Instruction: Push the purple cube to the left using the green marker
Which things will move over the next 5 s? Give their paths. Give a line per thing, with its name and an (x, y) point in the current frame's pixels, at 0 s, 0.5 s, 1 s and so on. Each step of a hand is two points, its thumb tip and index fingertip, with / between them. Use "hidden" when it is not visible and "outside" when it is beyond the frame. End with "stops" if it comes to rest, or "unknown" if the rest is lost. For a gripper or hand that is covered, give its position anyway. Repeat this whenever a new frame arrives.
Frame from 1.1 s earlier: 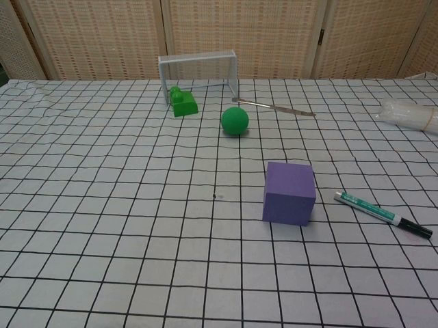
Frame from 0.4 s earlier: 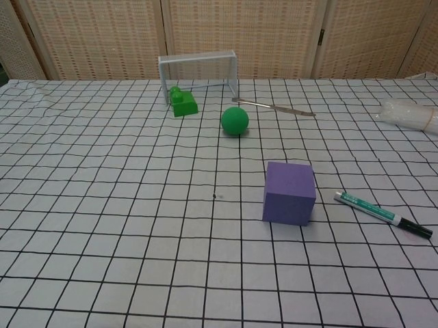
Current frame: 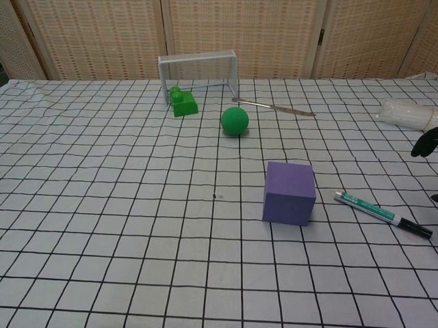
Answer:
green marker with black cap: (383, 215) (383, 215) (383, 214) (381, 212) (378, 212) (377, 217) (377, 222) (376, 225) (375, 224) (375, 211) (355, 202)
silver robot hand: (431, 198)/(413, 154) (389, 219)/(381, 191) (379, 221)/(374, 195) (372, 218)/(367, 193) (362, 218)/(357, 199) (360, 223)/(356, 205) (358, 228)/(355, 213) (356, 231)/(354, 217) (355, 230)/(354, 216) (356, 217)/(355, 202) (336, 209)/(334, 195)

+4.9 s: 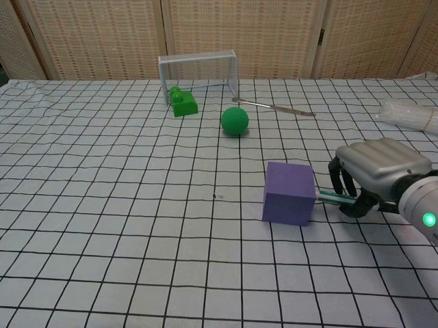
purple cube: (289, 193) (260, 193) (219, 191) (168, 193) (125, 195) (91, 197) (81, 199) stops
green marker with black cap: (359, 202) (329, 202) (287, 197) (237, 199) (193, 199) (159, 199) (154, 197) (181, 184) (317, 160) (363, 190) (359, 193)
silver robot hand: (341, 208)/(339, 193) (310, 209)/(309, 195) (269, 204)/(269, 191) (221, 206)/(219, 193) (179, 207)/(178, 193) (147, 208)/(145, 194) (141, 206)/(139, 191) (167, 193)/(165, 178) (300, 167)/(298, 153) (347, 196)/(340, 182) (377, 183)/(346, 127)

